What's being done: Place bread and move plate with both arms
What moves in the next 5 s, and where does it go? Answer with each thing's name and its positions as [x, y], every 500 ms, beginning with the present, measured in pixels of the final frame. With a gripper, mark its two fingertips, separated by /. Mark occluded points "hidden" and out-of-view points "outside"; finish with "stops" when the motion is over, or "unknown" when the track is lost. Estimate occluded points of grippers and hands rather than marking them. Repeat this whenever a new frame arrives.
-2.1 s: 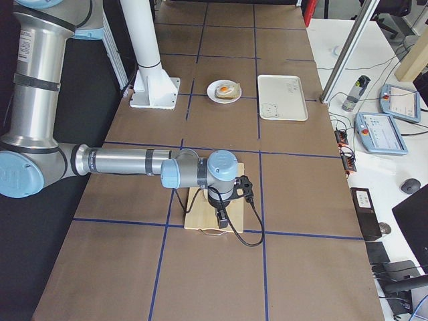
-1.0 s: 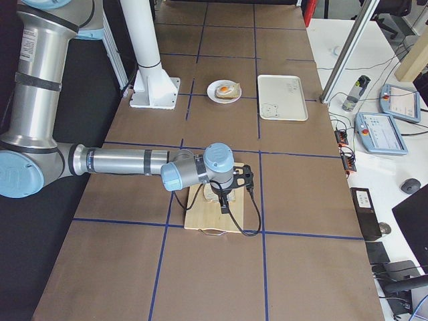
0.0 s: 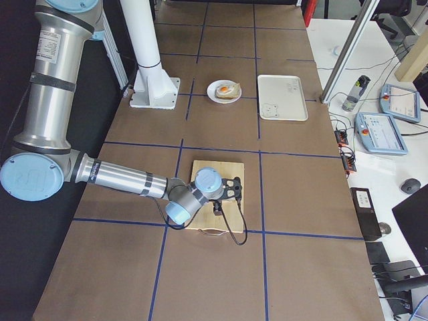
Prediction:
plain bread slice: [219, 193] [219, 193] [219, 193] [219, 193] [220, 189] [220, 185] [222, 176] [233, 141] [243, 106] [243, 92] [237, 89]
robot's right gripper: [219, 189]/[220, 209] [218, 189]/[219, 206] [217, 189]/[218, 205] [217, 194]/[218, 200] [217, 196]/[217, 197] [217, 195]/[217, 196] [218, 184]/[218, 184] [230, 151]/[230, 152] [245, 110]/[245, 110] [237, 82]/[237, 82] [226, 76]/[226, 77]

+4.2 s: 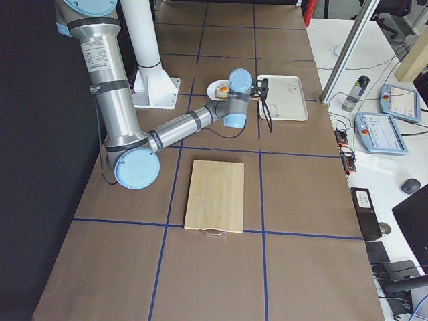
plain bread slice: [247, 94] [241, 91] [235, 88] [228, 85] [227, 87] hidden hidden hidden [227, 87] stops
robot's left gripper: outside outside outside outside outside outside outside outside outside outside [248, 10]/[245, 14]
robot's right gripper: [245, 97]/[245, 97] [233, 79]/[232, 79] [225, 77]/[225, 77] [226, 83]/[226, 84] [225, 89]/[225, 89] [224, 91]/[224, 91] [228, 93]/[228, 99] [242, 100]/[242, 114] [250, 119]/[254, 134] [239, 161]/[247, 180] [209, 196]/[215, 218]

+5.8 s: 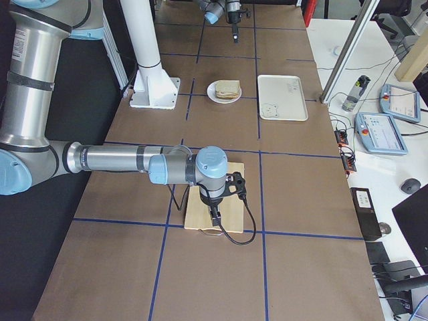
plain bread slice: [227, 87] [227, 87] [227, 87] [227, 87] [228, 88] [228, 88] [228, 88] [232, 85] [245, 80] [266, 76] [282, 78]
white round plate: [224, 92] [224, 92] [224, 92] [224, 92] [225, 92] [225, 92] [225, 93] [228, 89] [241, 85] [263, 82] [278, 83]
bread slice with fried egg: [227, 91] [227, 91] [227, 91] [227, 91] [228, 92] [228, 92] [228, 92] [232, 89] [245, 84] [266, 81] [281, 82]
robot's left gripper: [236, 47]/[235, 46] [228, 67]/[229, 63] [222, 78]/[223, 74] [223, 82]/[223, 79] [224, 84]/[224, 83] [224, 86]/[225, 85] [225, 87]/[225, 86] [225, 84]/[226, 84] [235, 77]/[235, 77] [255, 75]/[256, 75] [272, 77]/[273, 76]

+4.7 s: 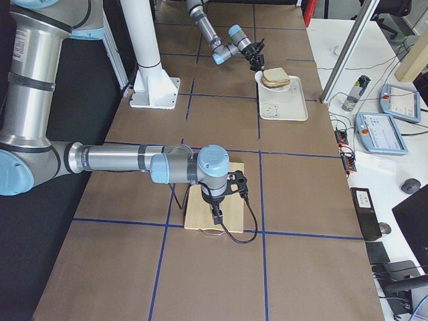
plain bread slice: [276, 75] [286, 80] [286, 85] stops
white round plate: [272, 80] [282, 85] [282, 90] stops
bread slice with fried egg: [276, 80] [286, 84] [286, 89] stops
robot's left gripper: [264, 76]/[264, 76] [275, 78]/[276, 78] [276, 83]/[276, 83] [274, 85]/[277, 83] [276, 78]/[282, 77] [273, 64]/[276, 67] [268, 34]/[266, 42] [261, 8]/[256, 15] outside/[238, 2] outside/[229, 3] outside/[228, 3]

